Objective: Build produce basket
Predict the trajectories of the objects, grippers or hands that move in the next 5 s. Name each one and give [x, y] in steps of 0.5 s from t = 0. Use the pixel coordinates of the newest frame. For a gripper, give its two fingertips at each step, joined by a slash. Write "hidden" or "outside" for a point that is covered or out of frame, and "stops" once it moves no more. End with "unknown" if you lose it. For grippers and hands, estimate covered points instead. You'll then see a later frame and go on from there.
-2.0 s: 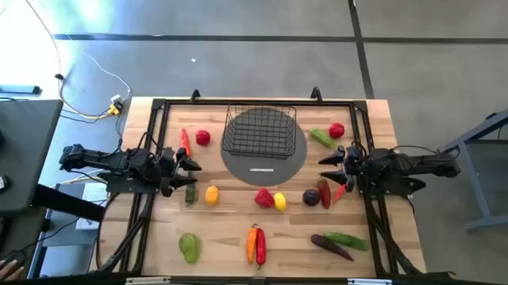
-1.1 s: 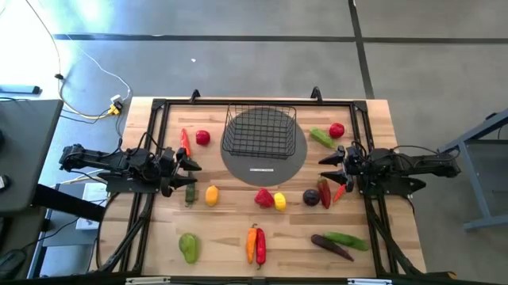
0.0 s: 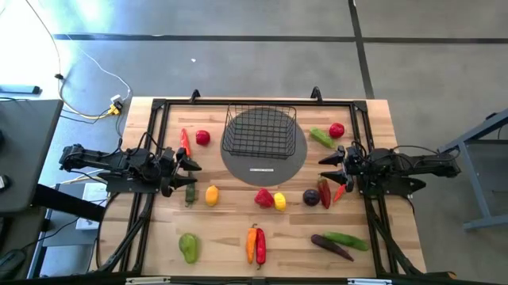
robot's right gripper: [321, 173]/[319, 164] [321, 173]/[319, 164] [321, 173]/[319, 164] [321, 169]/[319, 165] [328, 160]/[323, 159] [323, 166]/[324, 161] [319, 174]/[325, 170] [320, 186]/[328, 183] [316, 191]/[326, 187] [319, 186]/[330, 183] [319, 184]/[331, 183]

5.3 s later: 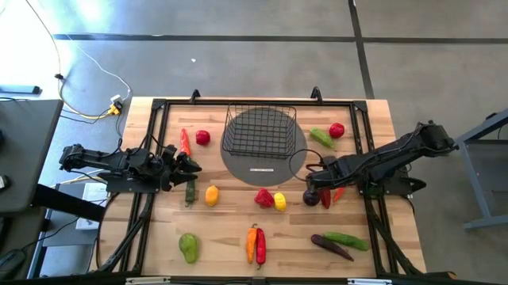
dark red chili pepper: [324, 192] [324, 192] [325, 192] [325, 183] [313, 168] [294, 140] [291, 115] [283, 120] [277, 127] [273, 135] [272, 140]
robot's left gripper: [202, 170]/[198, 177] [202, 169]/[199, 176] [202, 169]/[199, 176] [202, 169]/[199, 176] [202, 167]/[199, 173] [201, 160]/[198, 165] [196, 149]/[193, 155] [201, 152]/[200, 158] [204, 157]/[205, 165] [204, 163]/[206, 173] [203, 171]/[209, 178]
robot's right gripper: [318, 184]/[329, 183] [318, 186]/[327, 185] [321, 183]/[326, 183] [322, 173]/[327, 173] [310, 156]/[315, 157] [292, 127]/[296, 127] [287, 104]/[292, 102] [278, 113]/[282, 111] [272, 122]/[279, 119] stops

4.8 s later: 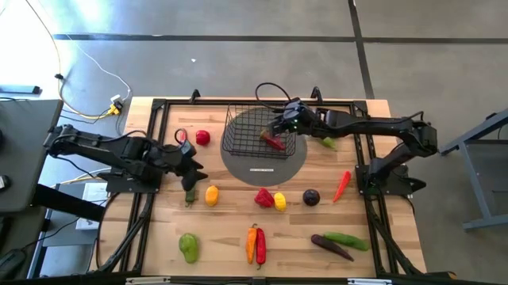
small orange pepper: [212, 196] [212, 196] [212, 196] [212, 196] [212, 196] [212, 196] hidden hidden hidden [227, 133] [231, 131]
robot's left gripper: [203, 168]/[208, 176] [203, 177]/[211, 182] [203, 185]/[212, 189] [204, 186]/[214, 189] [207, 189]/[218, 192] [207, 194]/[218, 197] [208, 194]/[217, 197] [213, 189]/[220, 192] [222, 154]/[227, 158] [226, 129]/[231, 134] [233, 123]/[238, 129]
robot's right gripper: [272, 120]/[280, 117] [273, 119]/[281, 116] [273, 122]/[281, 118] [274, 124]/[282, 119] [274, 124]/[282, 119] [274, 124]/[282, 119] [274, 124]/[282, 120] [274, 126]/[282, 122] [271, 140]/[278, 135] [270, 145]/[277, 141] [269, 149]/[276, 145]

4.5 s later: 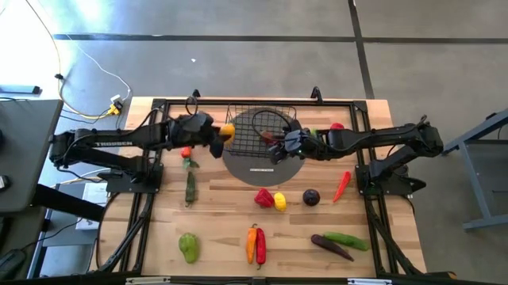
small orange pepper: [227, 133] [231, 131] [234, 129] [239, 132] [244, 143] [252, 136] stops
robot's left gripper: [226, 129]/[231, 134] [233, 123]/[238, 129] [235, 124]/[241, 131] [239, 121]/[245, 128] [241, 122]/[246, 131] [243, 125]/[249, 136] [246, 127]/[250, 138] [248, 137]/[248, 149] [249, 150]/[247, 162] [249, 156]/[247, 168] [249, 156]/[247, 168]
robot's right gripper: [270, 145]/[277, 141] [269, 149]/[276, 145] [274, 157]/[282, 153] [284, 169]/[292, 165] [298, 181]/[306, 176] [304, 191]/[312, 185] [305, 196]/[314, 191] [304, 201]/[318, 193] stops

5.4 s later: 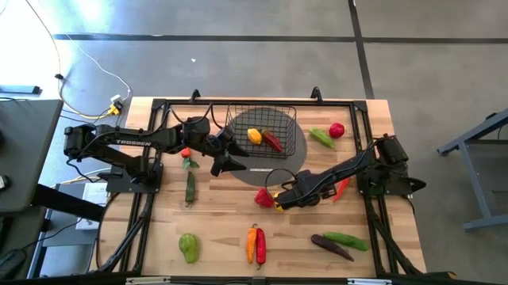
dark purple plum: [311, 197] [311, 197] hidden hidden [283, 131] stops
robot's left gripper: [249, 156]/[247, 168] [249, 151]/[247, 163] [249, 151]/[247, 163] [249, 151]/[247, 163] [244, 151]/[246, 161] [211, 137]/[222, 146] [186, 137]/[201, 141] [173, 137]/[190, 139] [172, 139]/[188, 140] stops
robot's right gripper: [305, 198]/[318, 194] [304, 197]/[315, 194] [290, 178]/[300, 175] [277, 146]/[286, 140] [278, 130]/[288, 123] [277, 129]/[287, 123] [274, 129]/[290, 120] [273, 133]/[287, 123] stops

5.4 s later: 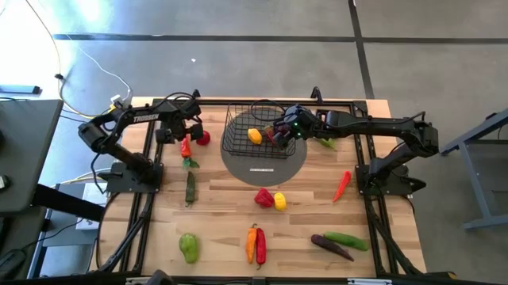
carrot with green leaves: [187, 148] [185, 148] [182, 146] [185, 135] [197, 121] [210, 123] [223, 125] [235, 126] [243, 128] stops
robot's left gripper: [175, 143]/[190, 141] [176, 142]/[186, 142] [178, 140]/[182, 140] [182, 127]/[186, 127] [197, 109]/[200, 110] [213, 108]/[215, 110] [230, 112]/[231, 114] [239, 109]/[241, 113] [242, 106]/[247, 113] [237, 100]/[241, 108] [223, 95]/[229, 103]
robot's right gripper: [273, 135]/[286, 123] [273, 135]/[286, 123] [273, 135]/[286, 123] [271, 140]/[284, 128] [268, 133]/[282, 121] [276, 129]/[292, 119] [288, 132]/[306, 124] [296, 135]/[314, 126] [304, 134]/[323, 125] [311, 133]/[327, 121] [315, 139]/[328, 126]

